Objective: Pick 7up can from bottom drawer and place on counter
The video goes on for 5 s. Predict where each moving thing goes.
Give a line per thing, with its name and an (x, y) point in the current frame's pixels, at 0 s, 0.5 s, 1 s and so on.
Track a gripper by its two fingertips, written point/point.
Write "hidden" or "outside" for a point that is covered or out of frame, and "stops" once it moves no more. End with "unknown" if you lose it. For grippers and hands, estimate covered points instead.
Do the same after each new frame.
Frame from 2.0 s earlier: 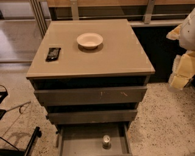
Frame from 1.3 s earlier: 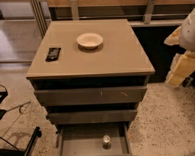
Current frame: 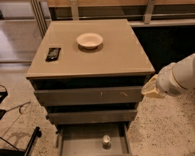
robot gripper with yellow fingers: (143, 94)/(142, 92) (141, 100)/(140, 98) (137, 112)/(136, 110) (127, 126)/(126, 123) (124, 130)/(123, 128) (123, 132)/(122, 130) (121, 134)/(120, 132) (117, 136)/(116, 133) (117, 137)/(116, 135) (117, 139)/(116, 137) (116, 143)/(117, 134)

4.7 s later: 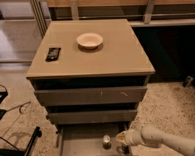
silver and green 7up can: (106, 141) hidden hidden (106, 141) (106, 141) (106, 141) (106, 141) (106, 141) (106, 142) (107, 140) (108, 136)
robot gripper with yellow fingers: (117, 139)/(116, 137) (115, 145)/(117, 132) (114, 152)/(118, 127) (110, 150)/(114, 128) (107, 147)/(111, 130) (106, 146)/(108, 131) (105, 145)/(107, 133) (105, 145)/(106, 134) (105, 145)/(106, 134) (105, 144)/(107, 132) (106, 140)/(107, 129)

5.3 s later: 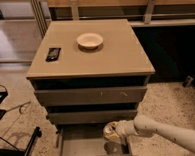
silver and green 7up can: (108, 133) (108, 132) (107, 126) (107, 118) (107, 112) (107, 103) (106, 89) (106, 85) (106, 75) (105, 60) (102, 59)
robot gripper with yellow fingers: (106, 137)/(107, 126) (106, 136)/(107, 125) (105, 129)/(106, 118) (104, 121)/(105, 109) (104, 115)/(105, 103) (104, 107)/(105, 93) (102, 92)/(104, 77) (103, 88)/(105, 74) (102, 77)/(105, 63) (100, 61)/(103, 48) (98, 59)/(101, 47)

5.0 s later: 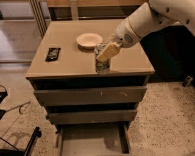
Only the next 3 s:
silver and green 7up can: (102, 59) (100, 56) (98, 53) (98, 54) stops
robot gripper with yellow fingers: (98, 59)/(101, 47) (95, 56)/(98, 44) (93, 54)/(96, 42) (93, 55)/(96, 43) (93, 56)/(96, 45) stops

